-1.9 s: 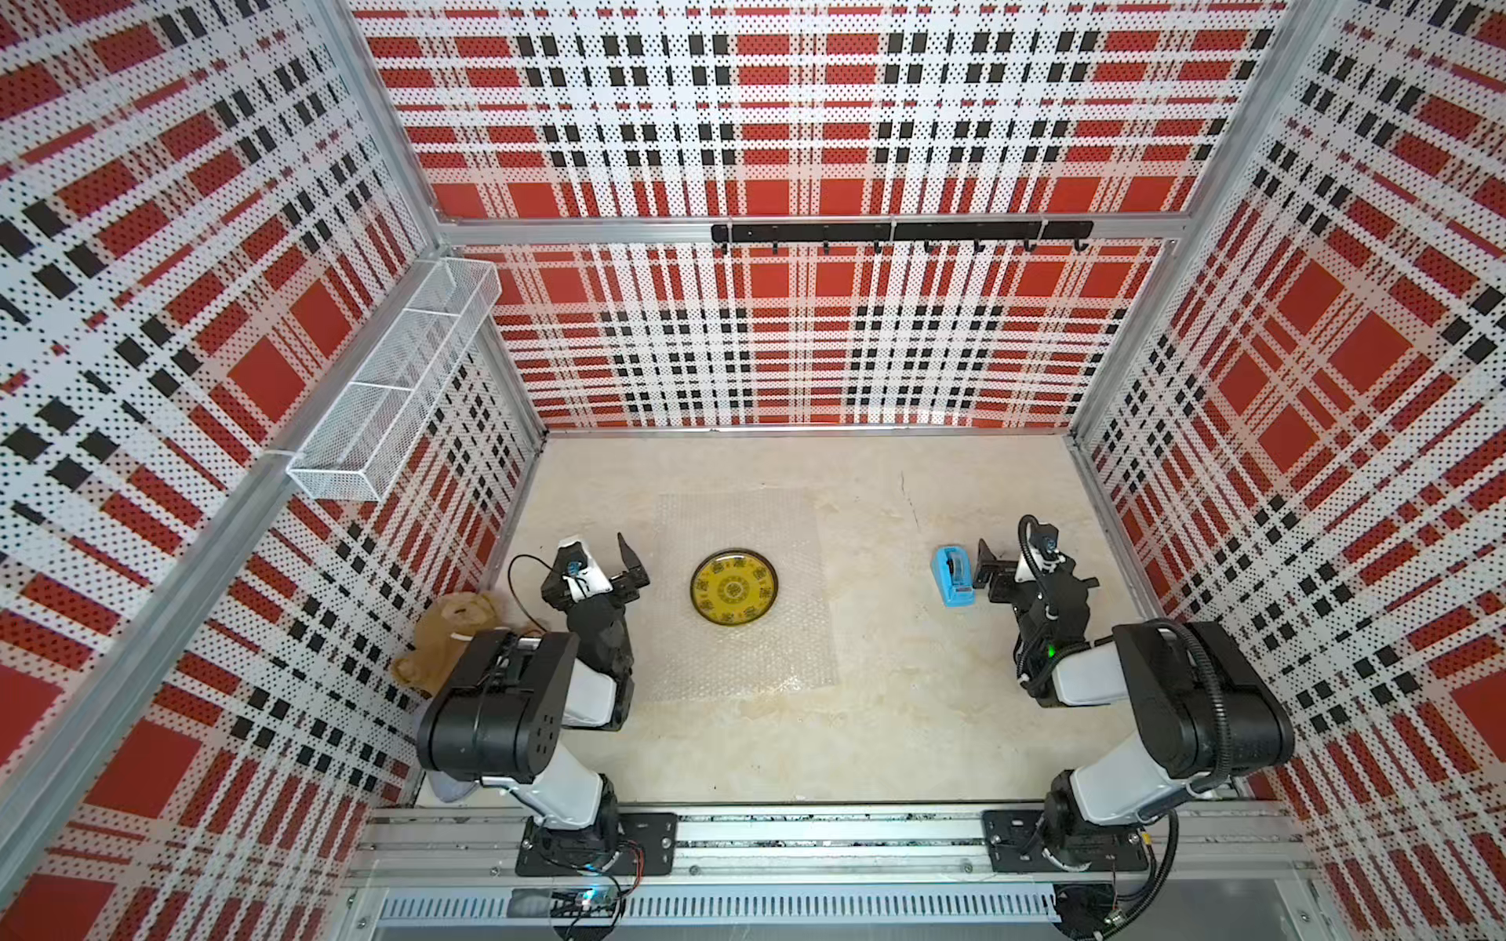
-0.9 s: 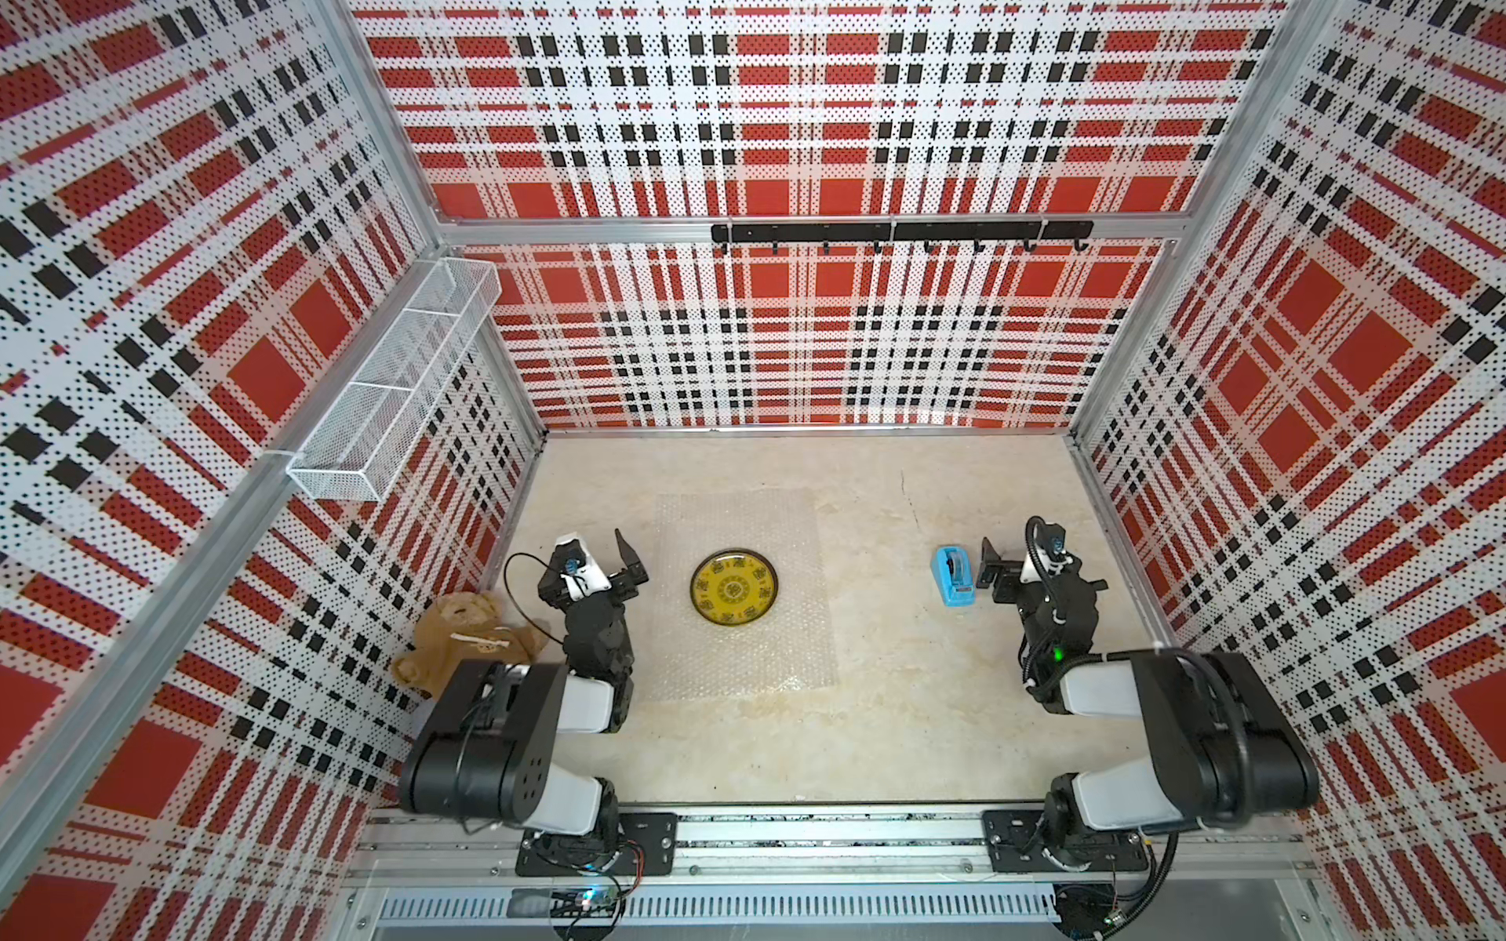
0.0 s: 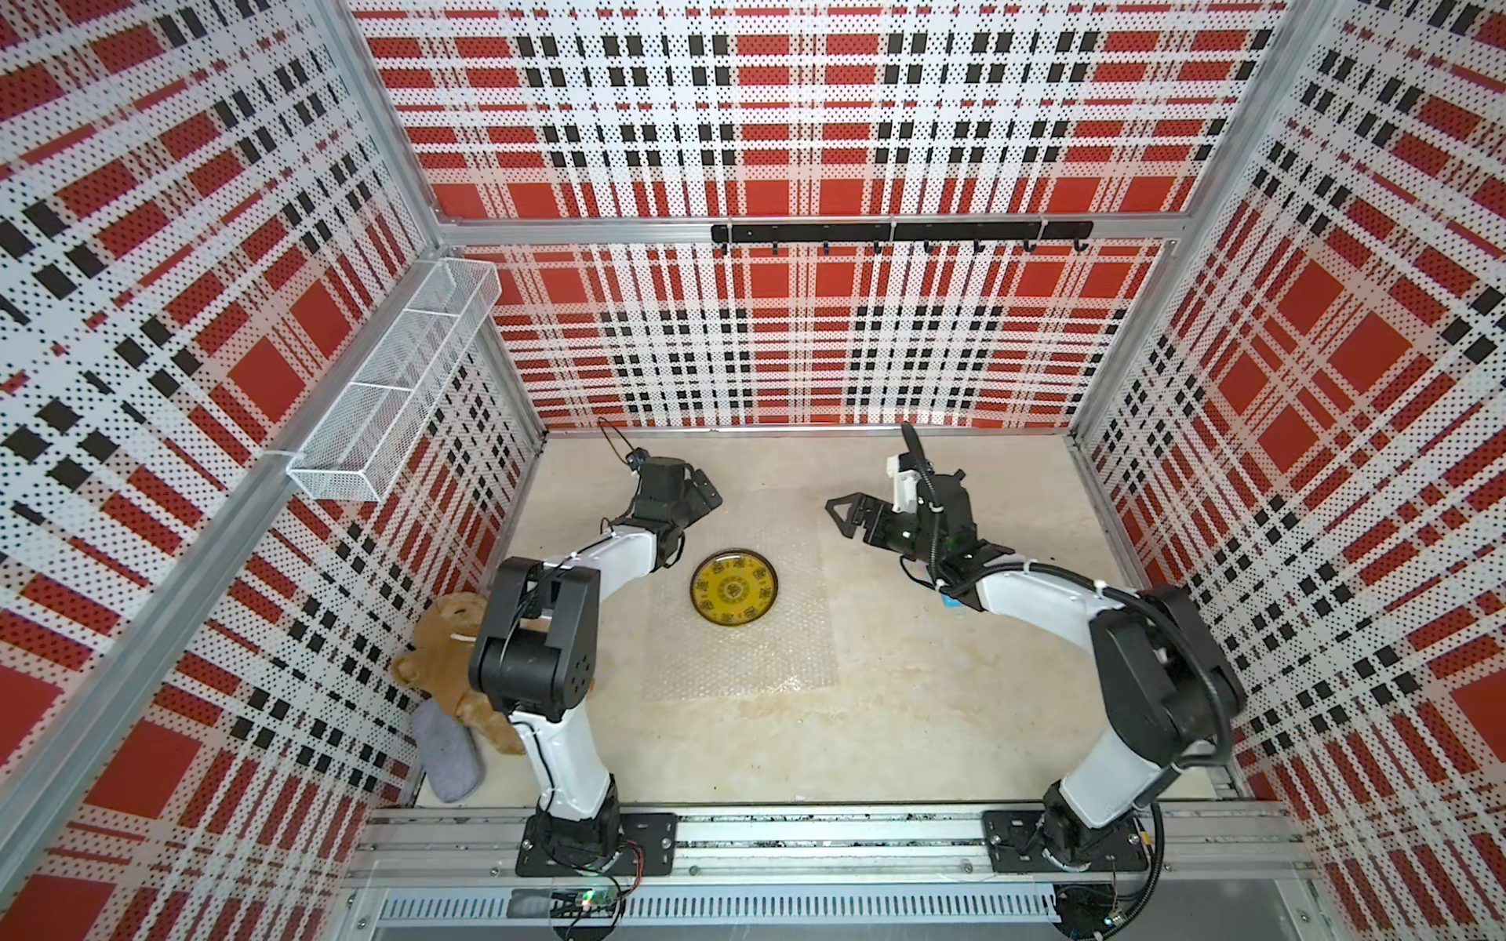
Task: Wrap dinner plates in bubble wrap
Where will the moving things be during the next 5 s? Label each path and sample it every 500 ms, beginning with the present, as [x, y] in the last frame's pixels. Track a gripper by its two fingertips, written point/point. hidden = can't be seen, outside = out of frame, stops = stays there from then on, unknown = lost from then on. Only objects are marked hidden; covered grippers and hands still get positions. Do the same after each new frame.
yellow patterned plate: [734, 588] [737, 587] [761, 583] [795, 579] stops
clear bubble wrap sheet: [739, 593] [743, 591] [768, 587] [800, 581] [800, 581] [800, 581] [800, 581] [800, 581] [800, 583] [810, 578] [814, 576]
robot's left gripper: [665, 511]/[707, 483] [676, 512]/[715, 488] [716, 513]/[755, 491] [728, 490]/[769, 470] [716, 495]/[766, 477] [671, 592]/[722, 564] [691, 674]/[726, 652] [704, 684]/[736, 669] [722, 673]/[724, 672] [773, 565]/[778, 563] [792, 558]/[800, 556]
robot's right gripper: [827, 505]/[863, 517] [766, 577]/[801, 582] [807, 577]/[846, 584] [843, 575]/[885, 585] [874, 652]/[914, 669] [876, 631]/[927, 644] [878, 575]/[931, 582] [878, 567]/[932, 572] [870, 571]/[922, 569] [829, 576]/[872, 561] [812, 595]/[836, 575]

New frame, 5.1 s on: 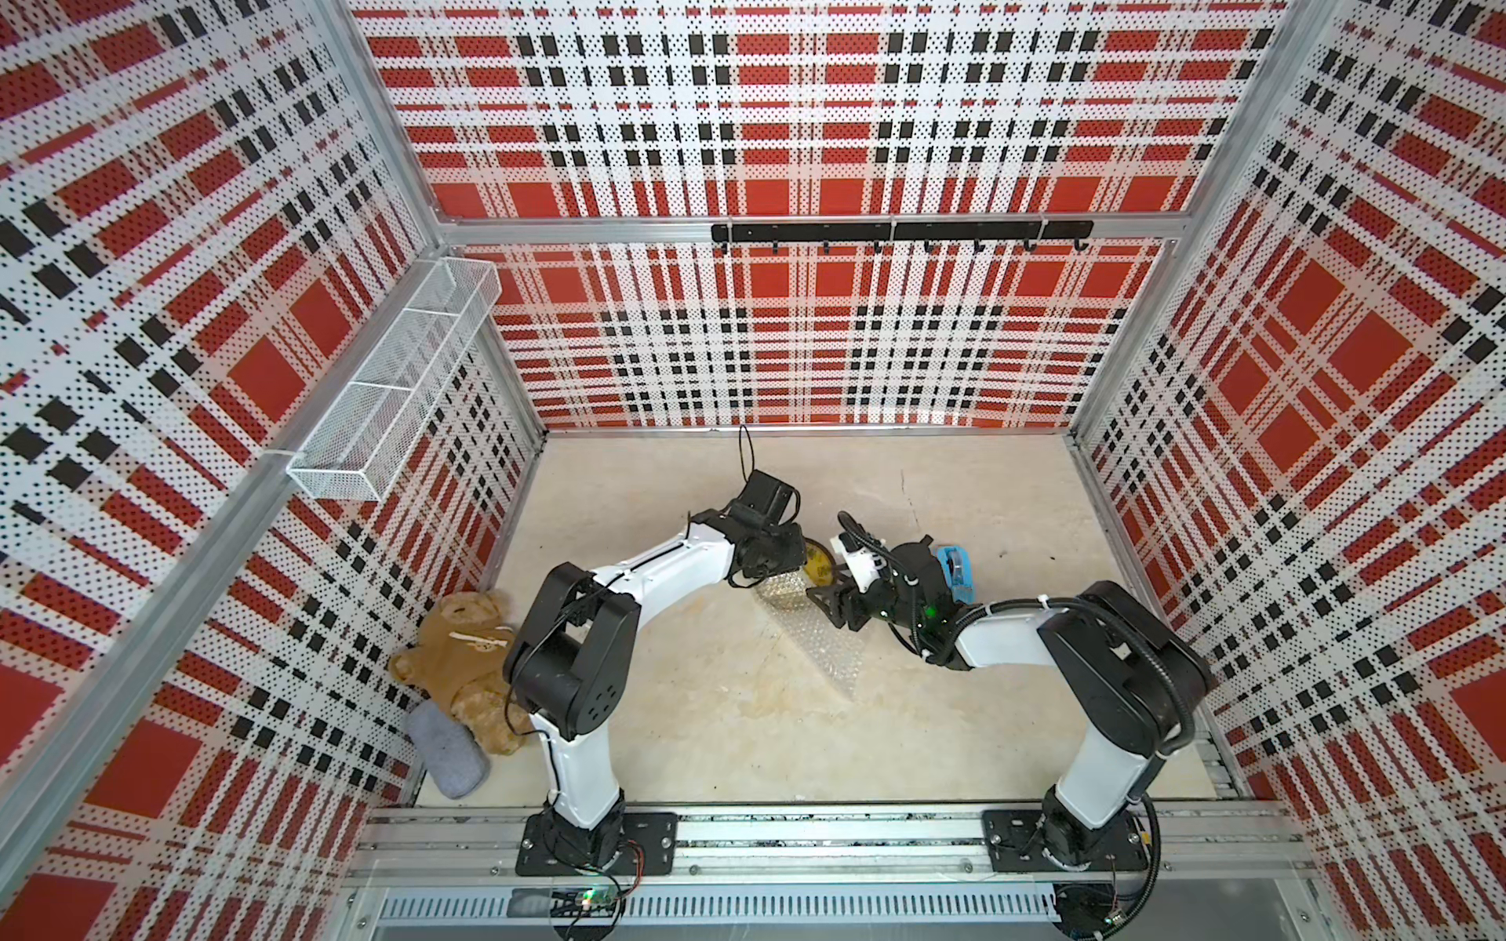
robot's right gripper: [807, 593]/[829, 572] [795, 573]/[804, 565] [803, 571]/[804, 570] [821, 568]/[822, 568] [822, 568]/[824, 568] [819, 587]/[827, 581] [821, 652]/[827, 647] [870, 695]/[883, 690] [877, 682]/[923, 686] [842, 676]/[866, 676] [843, 652]/[844, 652]

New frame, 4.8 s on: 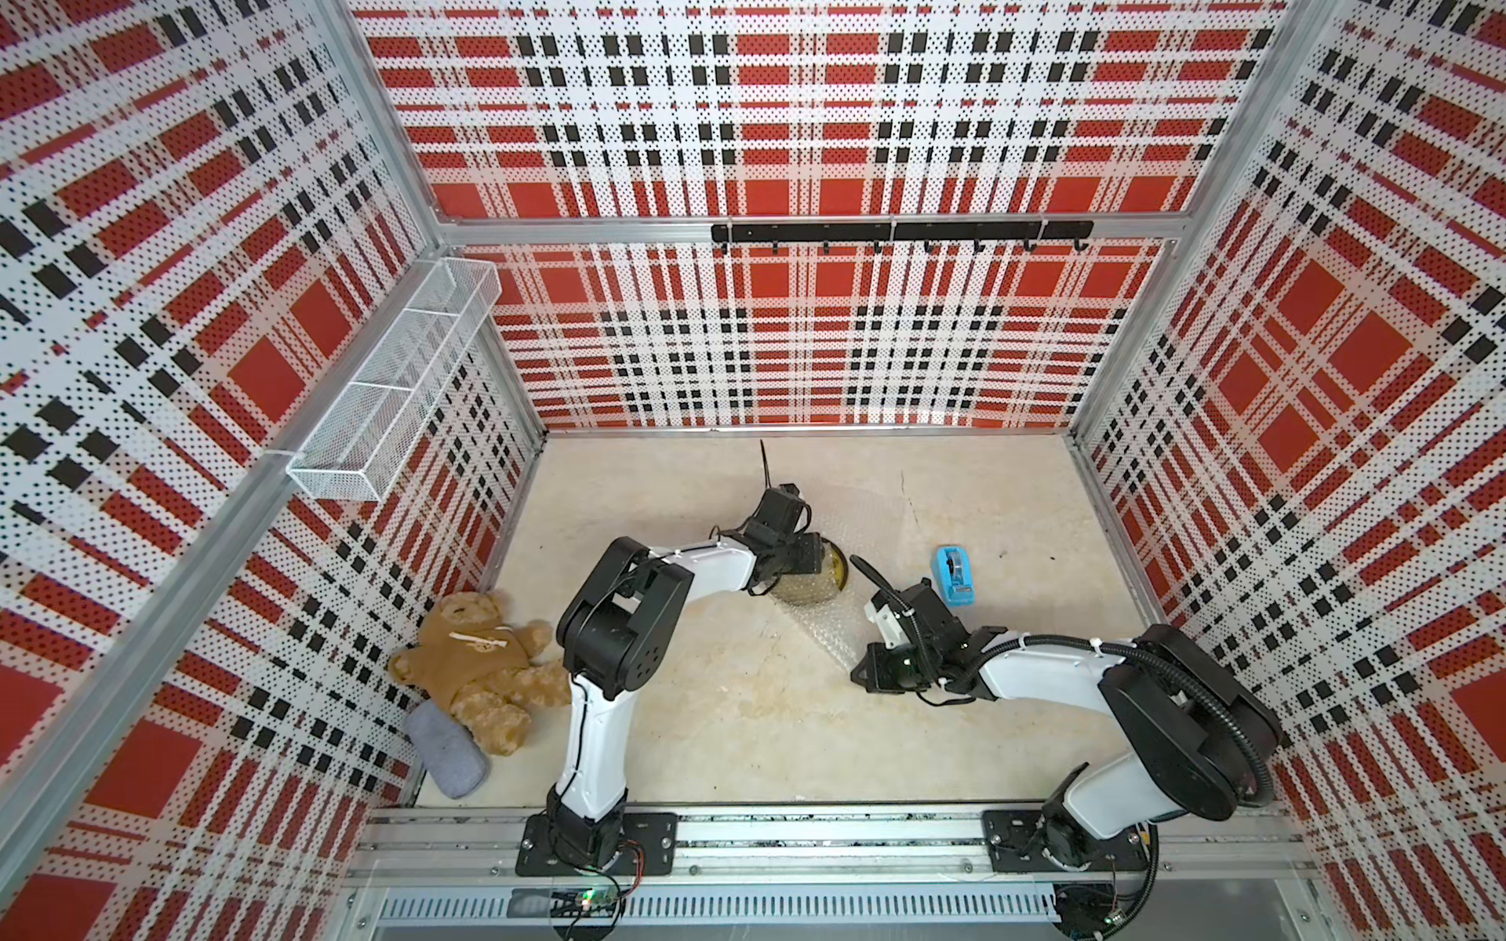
clear bubble wrap sheet: [824, 569] [818, 553] [814, 548] stops
robot's left gripper: [797, 555]/[823, 554] [800, 555]/[826, 554] [793, 550]/[822, 547] [784, 549]/[808, 540] [797, 559]/[801, 556] [800, 559]/[801, 559] [801, 526]/[805, 524] [791, 536]/[796, 535] [811, 552]/[816, 551] stops
robot's right gripper: [853, 679]/[854, 679] [814, 587]/[815, 587] [798, 564]/[799, 565] [808, 563]/[809, 563] [823, 559]/[824, 559] [799, 549]/[800, 550] [796, 551]/[803, 555] [790, 534]/[808, 549] [781, 516]/[807, 542] [785, 512]/[813, 540] [859, 482]/[893, 507]

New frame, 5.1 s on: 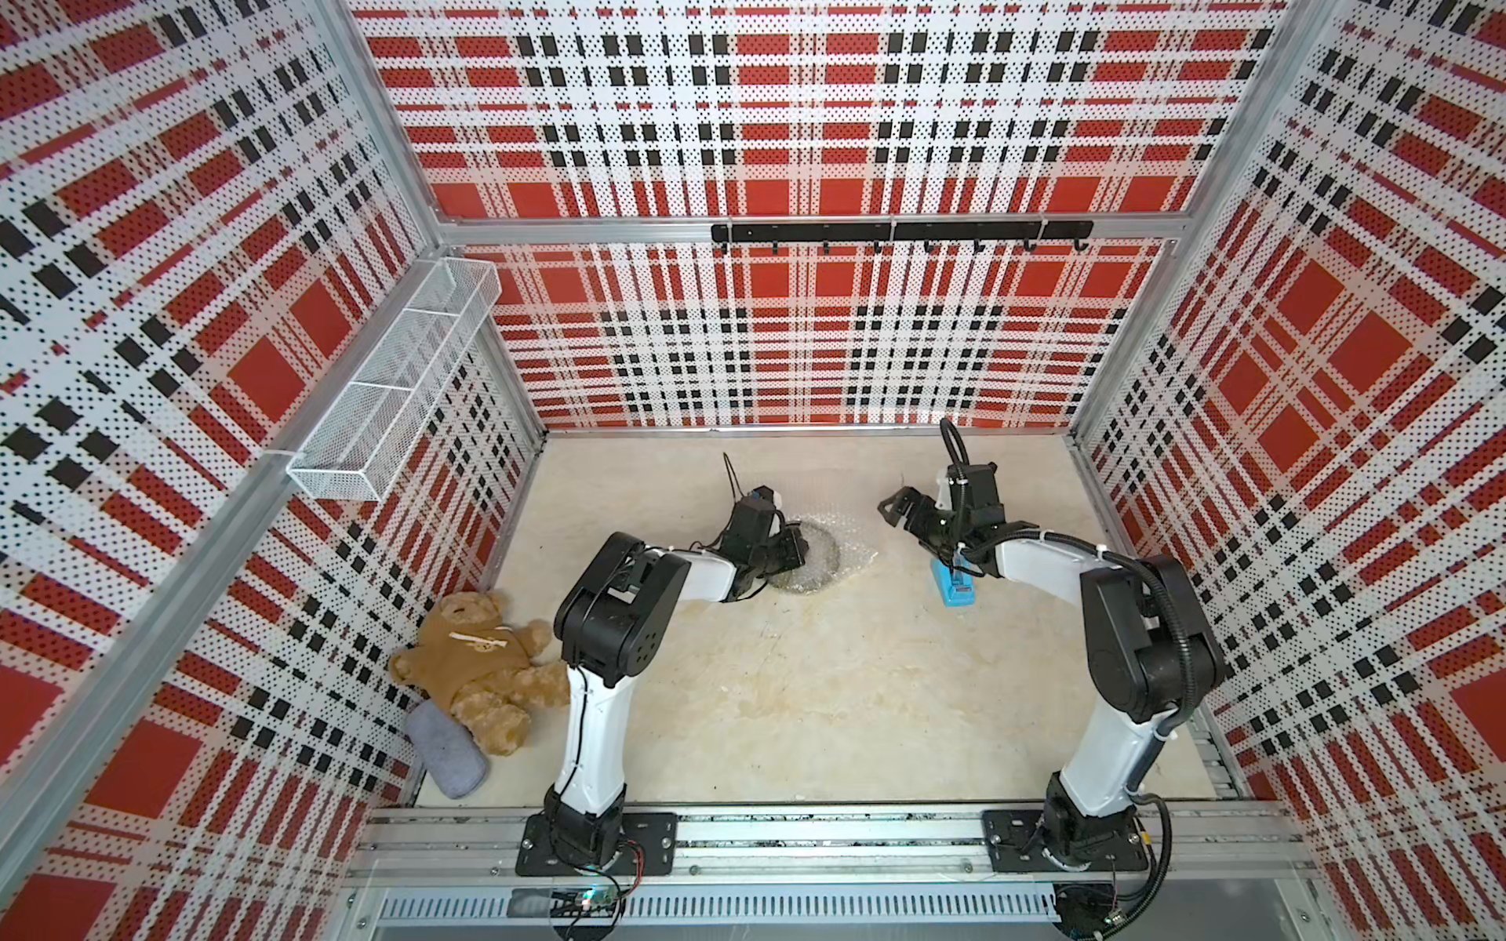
robot's left gripper: [802, 547]/[806, 546] [802, 548]/[806, 547] [801, 550]/[806, 549] [798, 553]/[802, 552] [800, 559]/[805, 558] [798, 559]/[803, 559] [797, 559]/[802, 559] [797, 559]/[802, 559] [797, 558]/[802, 557] [773, 566]/[781, 563] [787, 519]/[797, 514]
robot's right gripper: [879, 506]/[915, 532] [858, 483]/[897, 495] [840, 477]/[870, 485] [859, 495]/[861, 496] [868, 520]/[892, 533] [867, 522]/[899, 543] [867, 505]/[881, 520] [860, 503]/[861, 503] [807, 542]/[810, 542] [802, 559]/[807, 559] [797, 562]/[805, 560]

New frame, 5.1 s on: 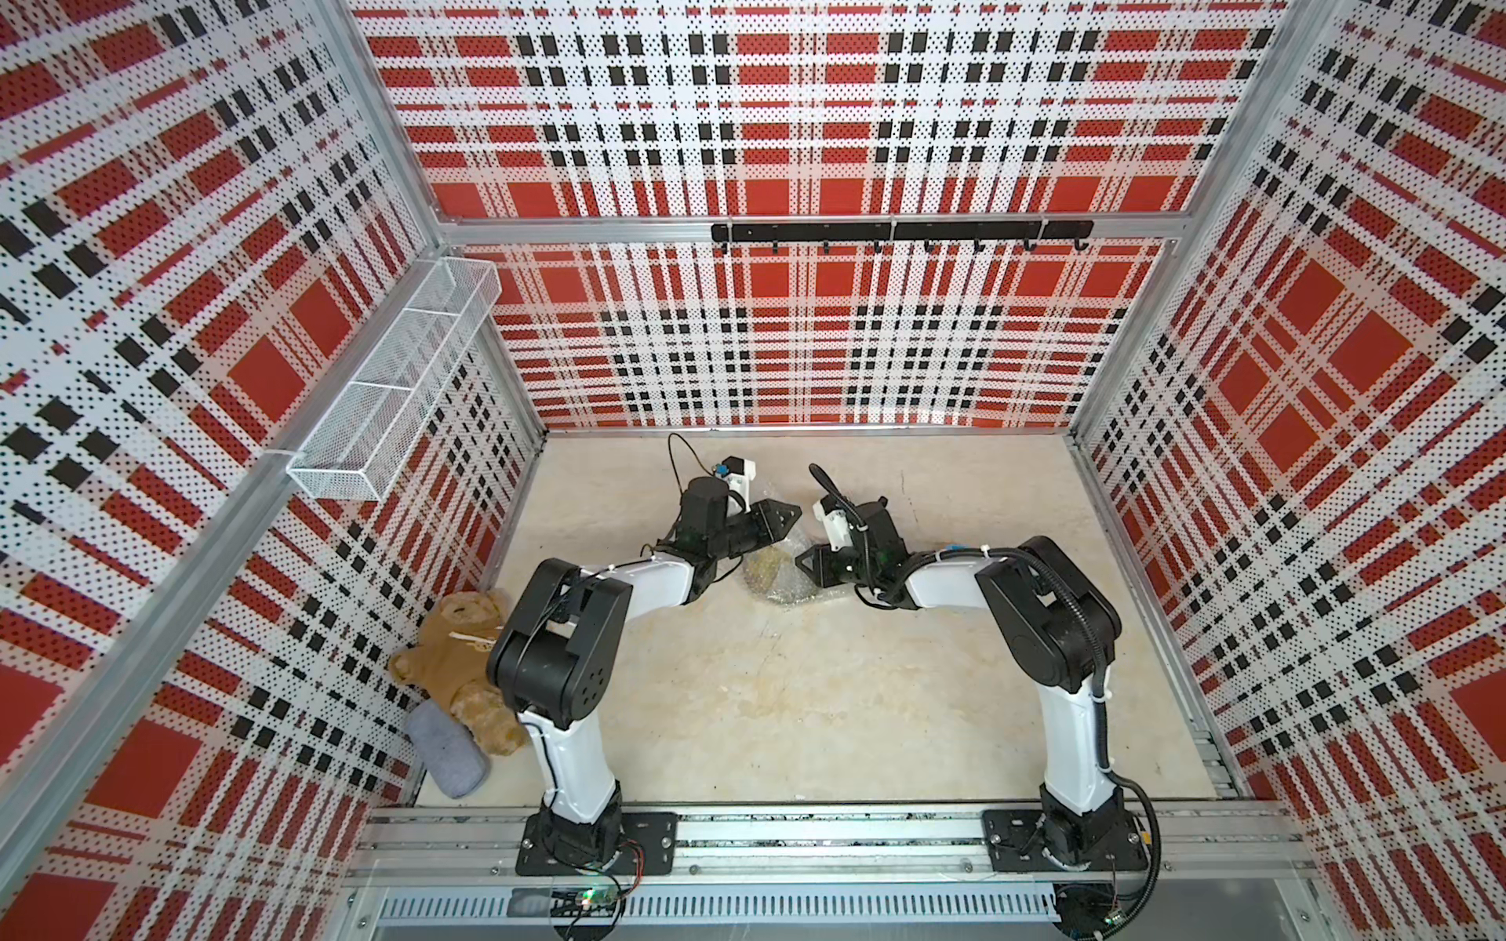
robot's left gripper: [792, 516]/[801, 512] [784, 562]/[792, 558] [771, 566]/[782, 562] [795, 530]/[803, 527] [788, 568]/[796, 566] [787, 568]/[795, 565] [786, 568]/[794, 565] [790, 568]/[797, 566] [791, 565]/[798, 564] [763, 532]/[780, 527] [690, 525]/[725, 501]
robot's right gripper: [796, 562]/[804, 560] [797, 569]/[806, 565] [799, 572]/[807, 566] [794, 581]/[802, 574] [814, 569]/[831, 559] [857, 581]/[885, 586] [856, 593]/[864, 594] [814, 569]/[815, 569] [793, 565]/[794, 565] stops

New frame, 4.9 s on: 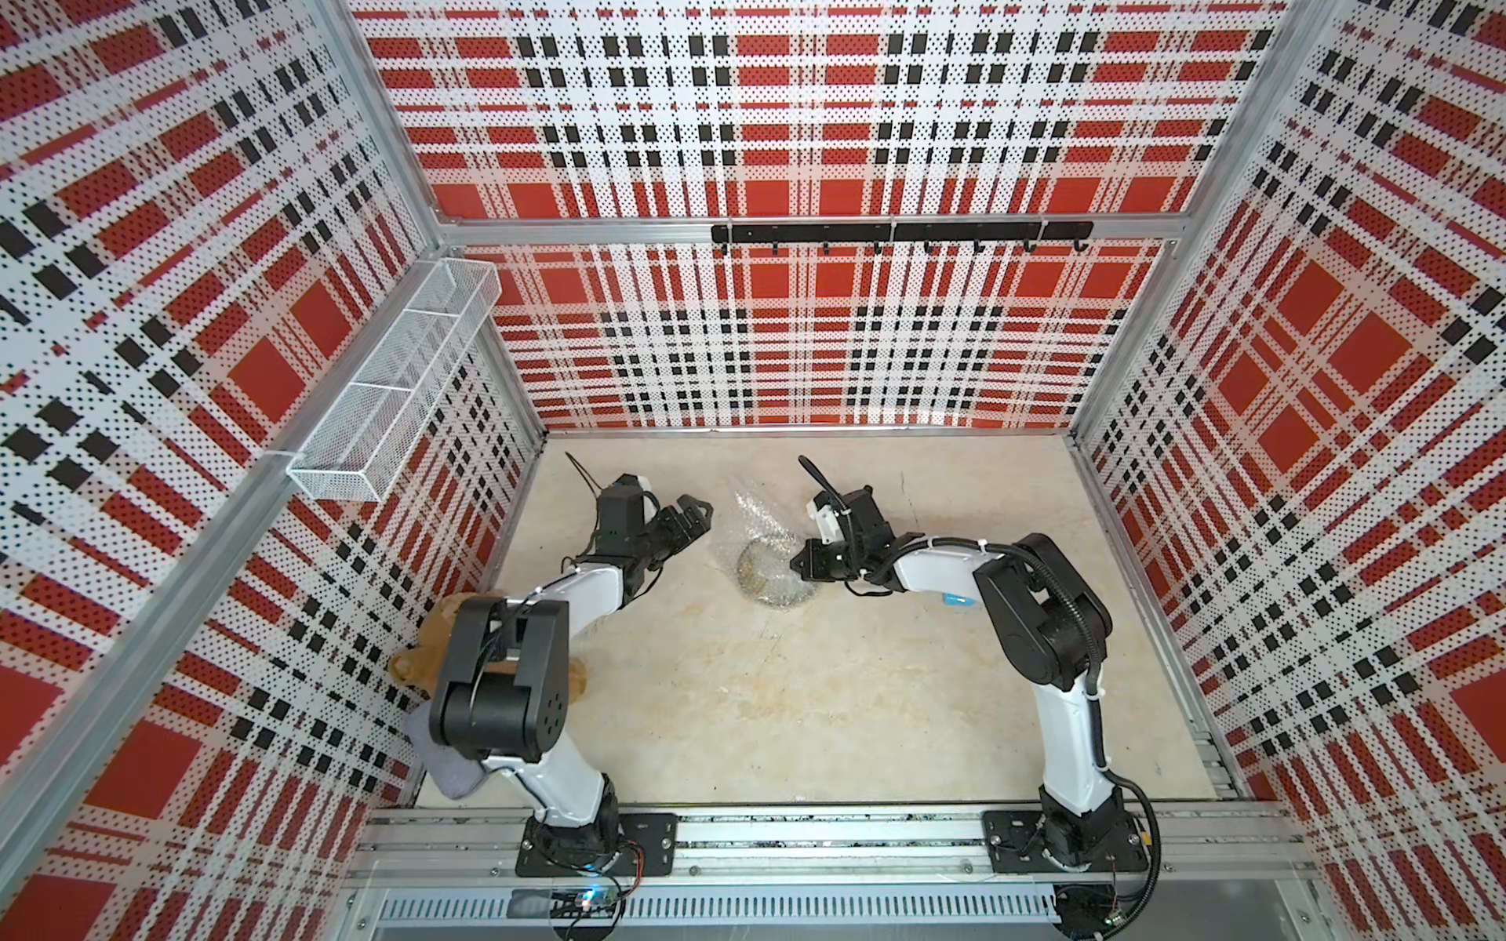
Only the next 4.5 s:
clear bubble wrap sheet: [767, 548] [767, 548] [767, 550] [768, 553] [772, 565] stops
robot's left gripper: [677, 534]/[712, 507] [713, 469]/[750, 463] [742, 488]/[755, 486] [741, 476]/[742, 476] [802, 538]/[803, 538] [796, 584]/[797, 584] [799, 583]/[800, 582] [804, 581]/[806, 581] [795, 581]/[814, 582] [687, 548]/[718, 526]

